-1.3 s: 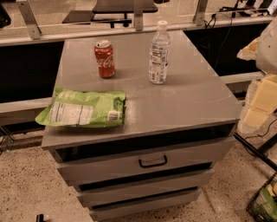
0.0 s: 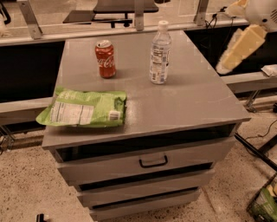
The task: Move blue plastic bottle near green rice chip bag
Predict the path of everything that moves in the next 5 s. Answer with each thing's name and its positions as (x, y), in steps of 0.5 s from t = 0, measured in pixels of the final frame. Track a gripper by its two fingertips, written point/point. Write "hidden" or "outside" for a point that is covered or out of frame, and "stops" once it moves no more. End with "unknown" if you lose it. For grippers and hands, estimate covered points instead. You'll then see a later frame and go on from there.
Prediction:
clear plastic bottle: (159, 54) (159, 54) (159, 54) (159, 54) (159, 54) (159, 54) (159, 54) (160, 55) (158, 52) (155, 47) (145, 55)
robot gripper: (220, 70)/(226, 12) (201, 66)/(211, 12) (188, 65)/(200, 15) (179, 65)/(191, 20) (168, 66)/(179, 28) (156, 67)/(168, 35) (149, 71)/(159, 46) (148, 68)/(156, 51) (147, 65)/(153, 50) (143, 60)/(150, 46) (133, 69)/(139, 54)

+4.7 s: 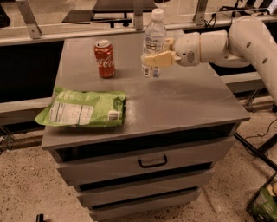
clear plastic bottle: (154, 45) (145, 55) (142, 62) (139, 70) (136, 70) (134, 71) (134, 73) (134, 75) (132, 73) (137, 76) (135, 76)
robot gripper: (142, 59)/(149, 45) (133, 69)/(139, 54) (130, 76)/(137, 60) (128, 83)/(134, 67) (125, 84)/(131, 67) (123, 86)/(129, 67) (125, 90)/(131, 64) (128, 95)/(134, 60) (132, 95)/(135, 58) (145, 94)/(152, 55) (161, 92)/(171, 51)

